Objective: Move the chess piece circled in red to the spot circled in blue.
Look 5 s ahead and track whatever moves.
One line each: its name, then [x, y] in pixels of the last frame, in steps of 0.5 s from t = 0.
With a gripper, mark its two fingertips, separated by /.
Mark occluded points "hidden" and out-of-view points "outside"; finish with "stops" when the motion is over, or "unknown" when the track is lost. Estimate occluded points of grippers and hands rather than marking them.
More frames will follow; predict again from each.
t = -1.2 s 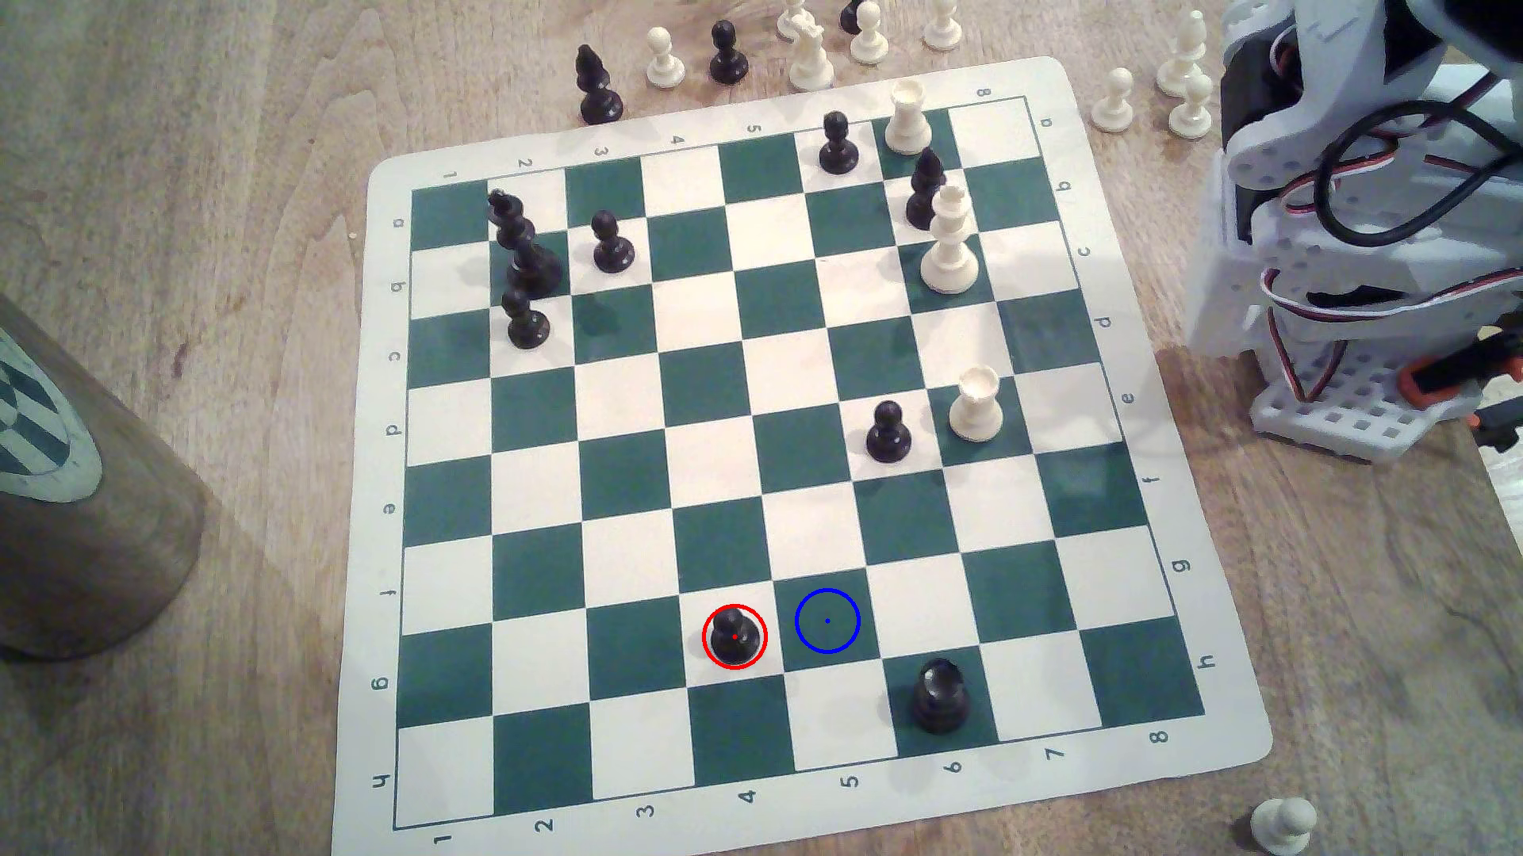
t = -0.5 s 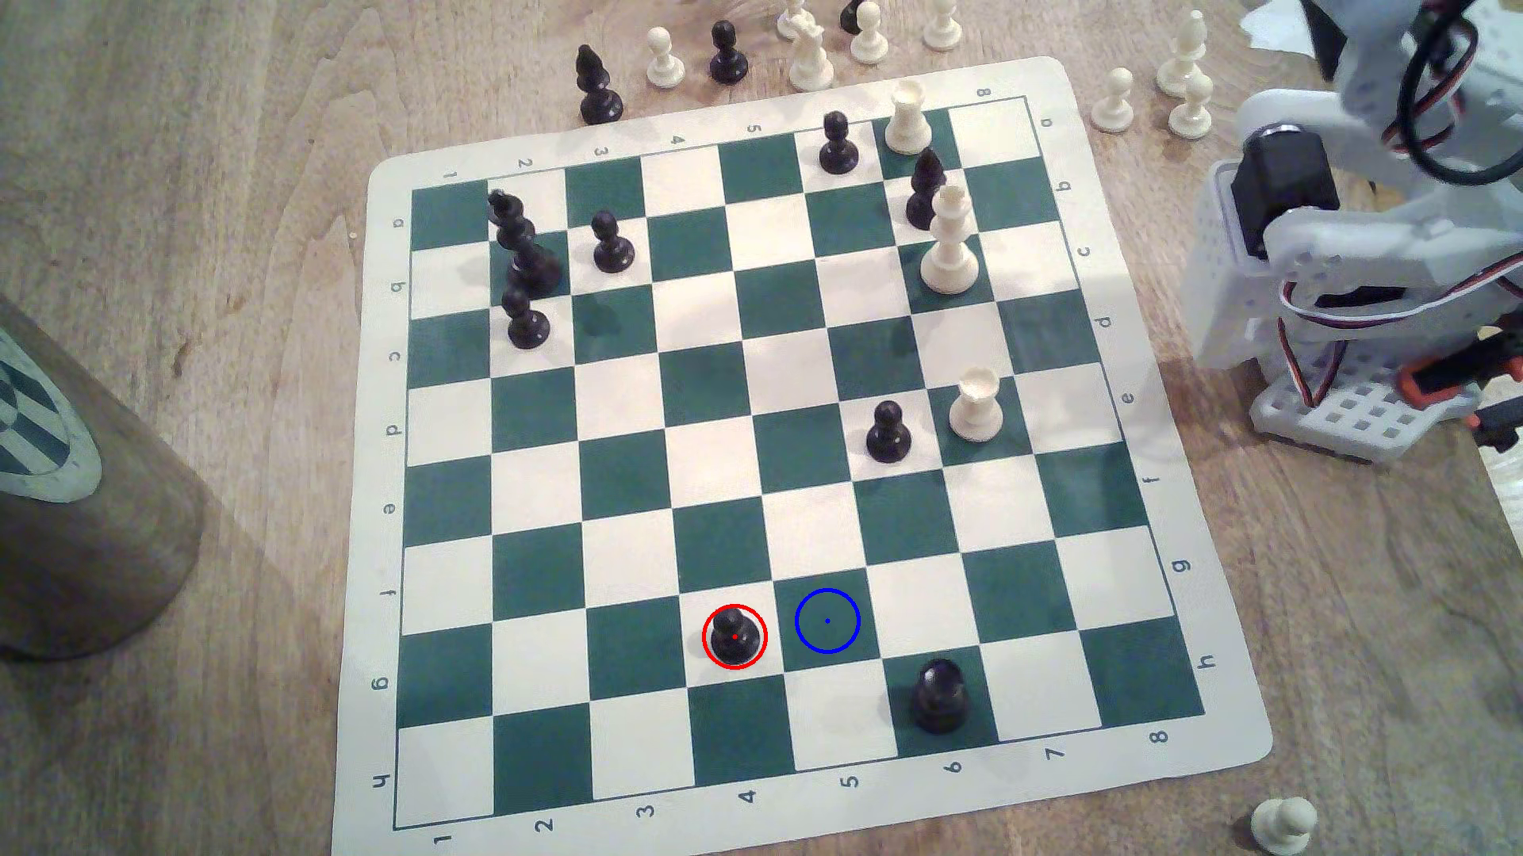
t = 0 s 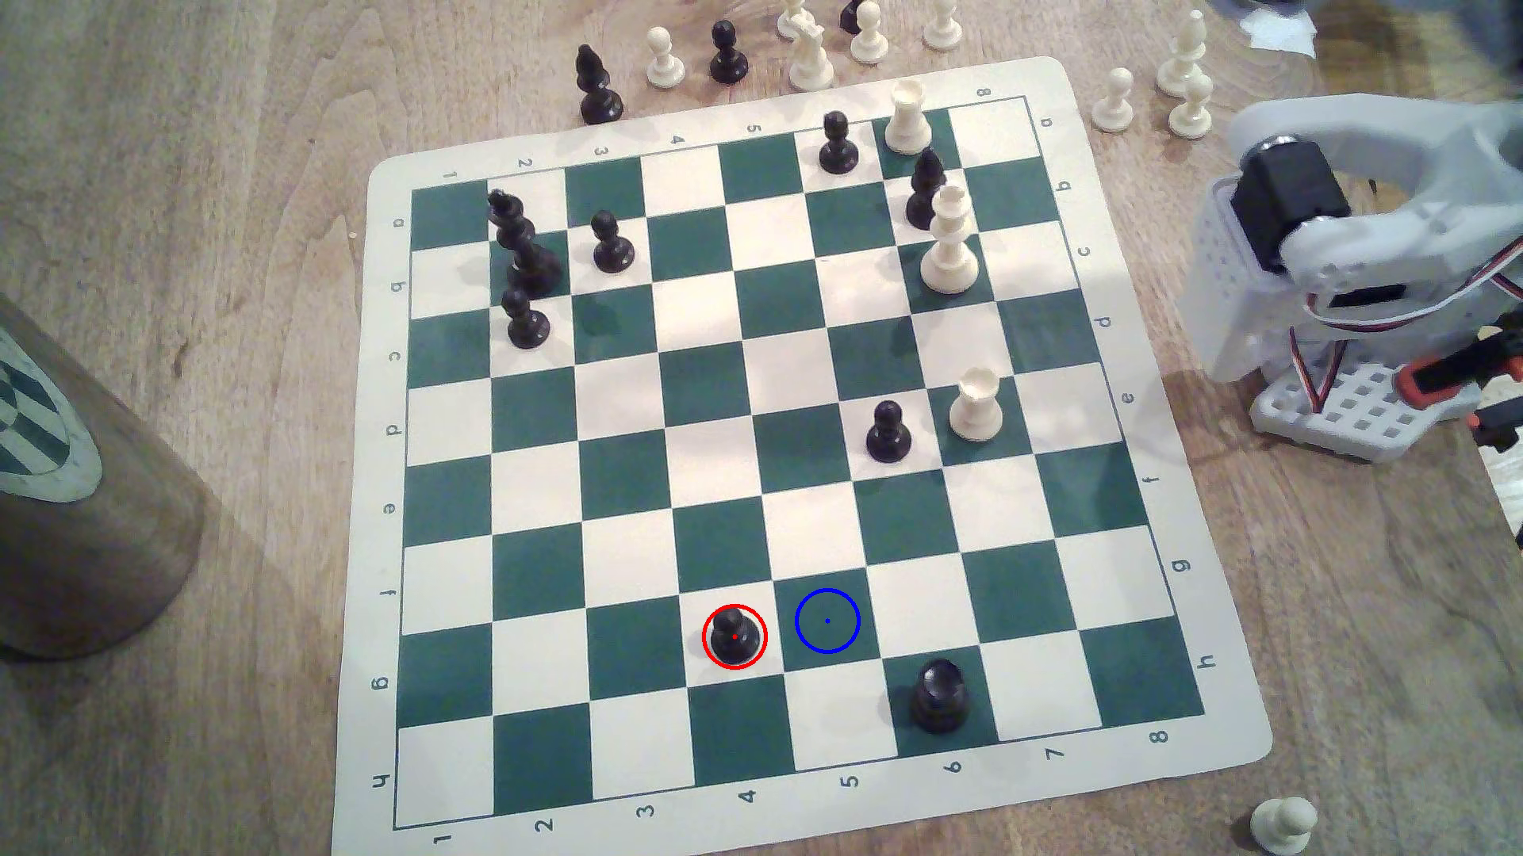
black pawn: [735, 635] [735, 635] [735, 635] [735, 635] [735, 635] hidden hidden hidden hidden [669, 525] [819, 580]
white gripper with orange tips: outside [914, 304]/[859, 269] [790, 545]/[783, 473] [738, 644]/[745, 578] [724, 660]/[736, 600] [723, 670]/[734, 614] [726, 668]/[735, 620] [726, 660]/[734, 623] [715, 635]/[722, 606] [659, 540]/[666, 509] [814, 597]/[807, 561]

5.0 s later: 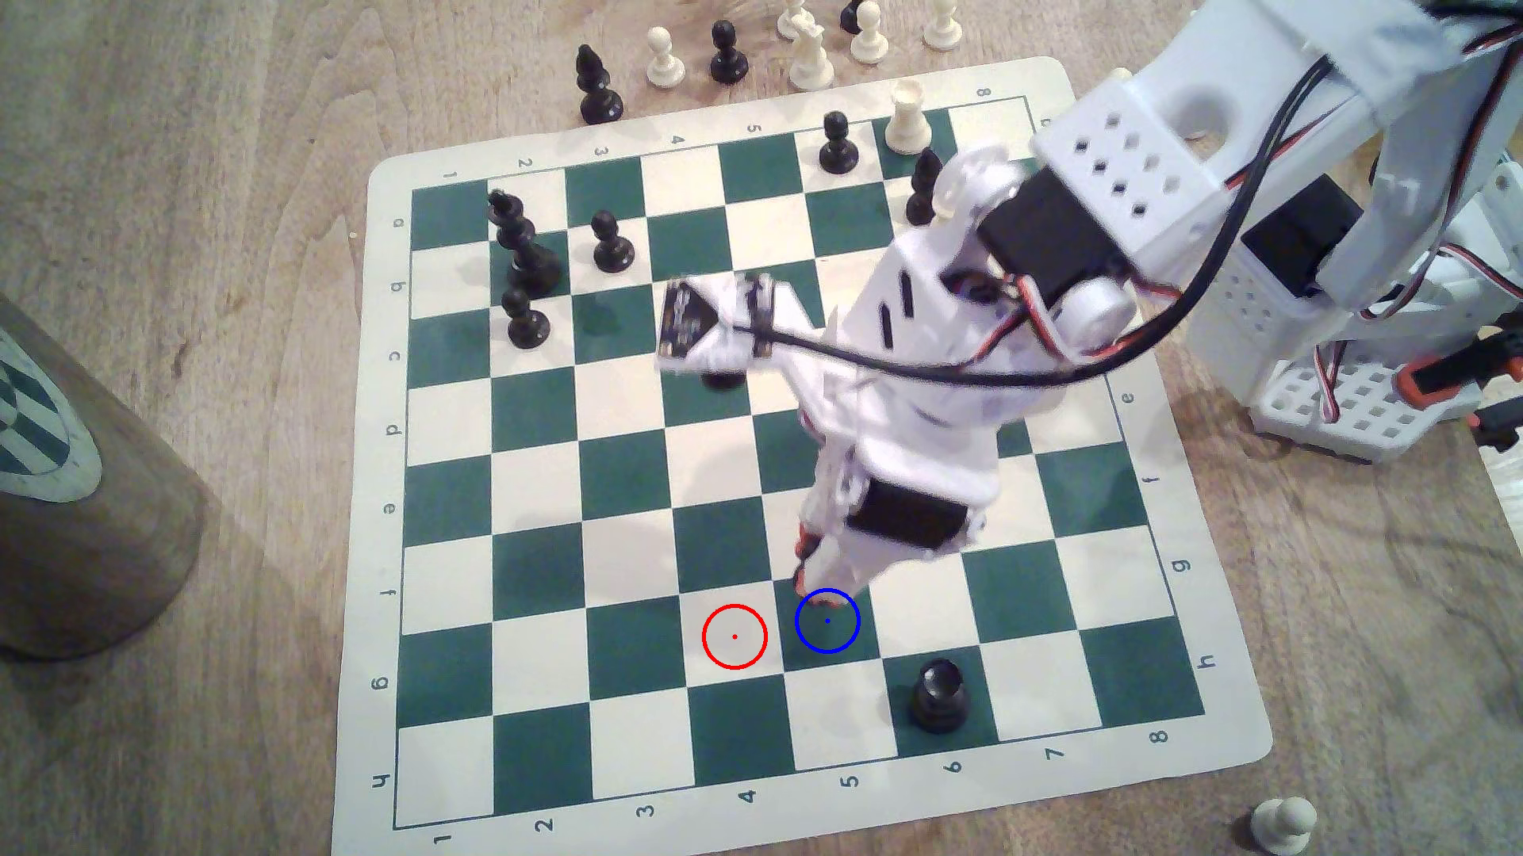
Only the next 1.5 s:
black pawn: [819, 580] [826, 623] stops
white gripper with orange tips: [814, 597]/[807, 561] [825, 638]/[818, 602] [824, 648]/[815, 600] [826, 680]/[819, 594]

